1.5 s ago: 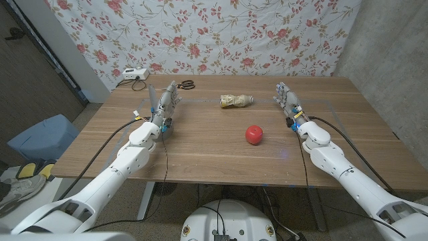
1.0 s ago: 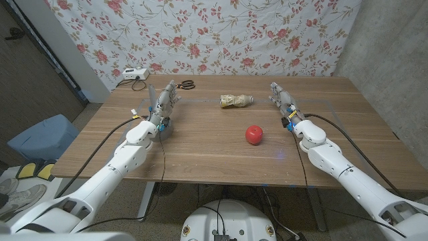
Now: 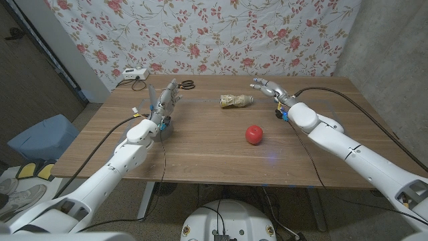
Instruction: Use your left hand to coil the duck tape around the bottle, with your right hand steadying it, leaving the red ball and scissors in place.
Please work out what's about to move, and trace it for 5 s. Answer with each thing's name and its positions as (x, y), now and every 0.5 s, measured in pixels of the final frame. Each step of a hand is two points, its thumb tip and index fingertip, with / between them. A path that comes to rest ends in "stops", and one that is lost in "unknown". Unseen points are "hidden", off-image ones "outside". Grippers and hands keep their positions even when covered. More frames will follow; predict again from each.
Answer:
bottle with gold label: (236, 101) (236, 101) (236, 101) (236, 101) (236, 101) (236, 101) (236, 101) (236, 102) (233, 101) (232, 97) (231, 92)
left robot hand: (181, 97)/(175, 80) (179, 97)/(173, 80) (178, 98)/(171, 81) (176, 98)/(169, 81) (175, 98)/(168, 82) (175, 99)/(167, 82) (174, 99)/(167, 82) (175, 98)/(168, 81) (178, 98)/(172, 82) (179, 100)/(180, 86) (191, 90)/(182, 85)
right robot hand: (251, 86)/(253, 80) (245, 90)/(246, 80) (240, 94)/(238, 81) (237, 98)/(235, 84) (236, 101)/(235, 88) (235, 103)/(237, 90) (235, 105)/(238, 93) (235, 106)/(238, 94) (237, 108)/(236, 94) (237, 105)/(235, 91) (236, 102)/(235, 86)

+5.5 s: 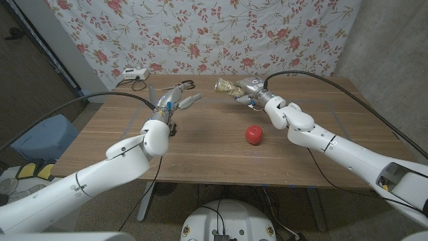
left robot hand: (203, 96)/(189, 84) (189, 120)/(174, 110) (180, 119)/(162, 110) (171, 117)/(149, 110) (163, 115)/(137, 110) (143, 110)/(119, 105) (141, 110)/(118, 105) (145, 114)/(124, 108) (152, 118)/(131, 112) (160, 120)/(141, 111) (164, 116)/(146, 107)

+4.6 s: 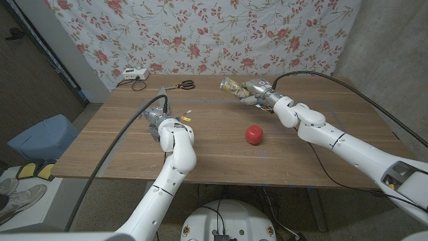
bottle with gold label: (236, 89) (236, 87) (235, 86) (234, 84) (235, 83) (236, 83) (237, 82) (237, 80) (235, 79) (235, 77) (234, 75)
roll of grey duct tape: (161, 129) (164, 129) (167, 129) (168, 129) (168, 130) (168, 130) (168, 131) (168, 131) (167, 129) (176, 121) (183, 109)
left robot hand: (162, 120)/(144, 111) (164, 115)/(146, 106) (166, 110)/(149, 101) (167, 110)/(150, 101) (169, 116)/(152, 110) (173, 124)/(155, 120) (175, 128)/(157, 125) (177, 129)/(158, 126) (179, 126)/(158, 123) (190, 120)/(169, 113) (196, 109)/(179, 100)
right robot hand: (240, 100)/(241, 84) (239, 99)/(241, 82) (238, 97)/(241, 81) (238, 96)/(240, 80) (238, 95)/(241, 79) (240, 95)/(242, 79) (240, 94)/(243, 78) (239, 92)/(243, 77) (238, 91)/(241, 75) (238, 89)/(241, 73) (238, 87)/(240, 71)

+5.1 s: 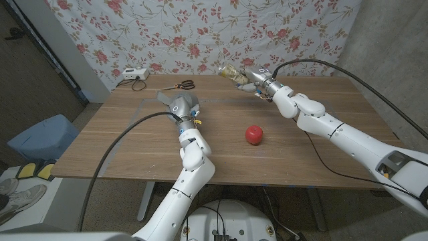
bottle with gold label: (233, 75) (233, 75) (233, 76) (232, 77) (230, 81) (227, 84) (223, 87) (220, 90) stops
roll of grey duct tape: (185, 106) (178, 83) (172, 59) (170, 39) (183, 35) (195, 35) (206, 36) (213, 36) (219, 36) (222, 37) (227, 38)
left robot hand: (197, 106)/(181, 98) (193, 83)/(175, 76) (189, 61)/(169, 54) (187, 41)/(166, 35) (198, 37)/(178, 29) (210, 35)/(191, 25) (220, 35)/(202, 22) (224, 34)/(210, 22) (227, 33)/(215, 21) (231, 34)/(218, 21) (236, 35)/(223, 23)
right robot hand: (237, 87)/(239, 71) (238, 88)/(240, 71) (238, 88)/(240, 72) (238, 90)/(240, 73) (236, 93)/(237, 76) (232, 95)/(233, 79) (228, 98)/(228, 81) (225, 100)/(224, 83) stops

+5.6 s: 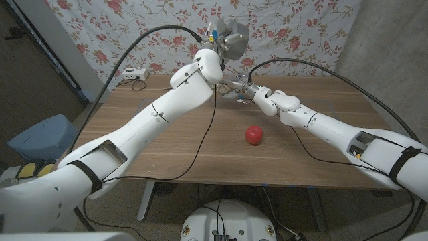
bottle with gold label: (222, 86) (226, 81) (229, 76) (232, 73) (233, 72) (234, 71) (235, 70) (236, 69) (237, 68) stops
roll of grey duct tape: (235, 41) (240, 45) (241, 45) (239, 42) (240, 40) (243, 43) (247, 54) (251, 65) (250, 71) (252, 83) (256, 99)
red ball: (254, 135) (254, 135) (254, 135) (254, 135) (254, 135) (254, 135) (254, 135) (254, 135) (254, 135) (254, 140) (254, 150)
left robot hand: (243, 37)/(230, 25) (247, 41)/(234, 29) (248, 43)/(237, 29) (249, 44)/(238, 27) (252, 44)/(241, 27) (256, 48)/(243, 31) (260, 58)/(246, 44) (262, 67)/(249, 56) (260, 74)/(248, 61) (260, 83)/(249, 74) (262, 95)/(253, 92)
right robot hand: (224, 96)/(224, 79) (228, 90)/(228, 74) (232, 85)/(232, 69) (235, 83)/(235, 66) (236, 82)/(236, 64) (237, 81)/(238, 63) (238, 80)/(239, 63) (240, 80)/(240, 62) (241, 79)/(241, 62) (242, 78)/(242, 61) (244, 77)/(244, 60)

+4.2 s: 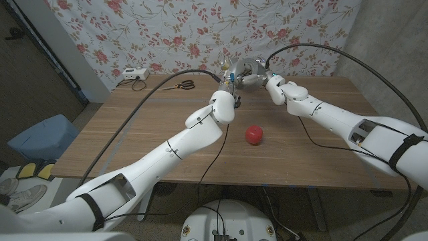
bottle with gold label: (237, 68) (239, 68) (240, 67) (243, 64) (247, 58) (252, 51) (257, 47) (263, 43) (261, 44) (253, 47) (244, 51)
roll of grey duct tape: (249, 73) (253, 89) (257, 105) (255, 113) (245, 108) (235, 103) (228, 98) (223, 92) (219, 84) (216, 75) (213, 66)
red ball: (254, 135) (254, 144) (254, 154) (240, 167) (205, 184) (170, 201) (160, 212) (157, 222) (156, 226) stops
left robot hand: (259, 76)/(247, 64) (261, 88)/(251, 82) (263, 100)/(254, 100) (260, 106)/(252, 108) (252, 104)/(243, 103) (243, 101)/(233, 97) (237, 97)/(227, 91) (232, 92)/(220, 84) (228, 85)/(217, 76) (226, 77)/(215, 66) (224, 69)/(213, 57)
right robot hand: (241, 79)/(241, 62) (243, 78)/(243, 61) (244, 77)/(244, 60) (247, 74)/(247, 58) (250, 69)/(253, 52) (254, 63)/(258, 47) (258, 60)/(264, 44) (262, 57)/(270, 42) (260, 58)/(270, 43) (253, 62)/(264, 46) (247, 66)/(259, 48)

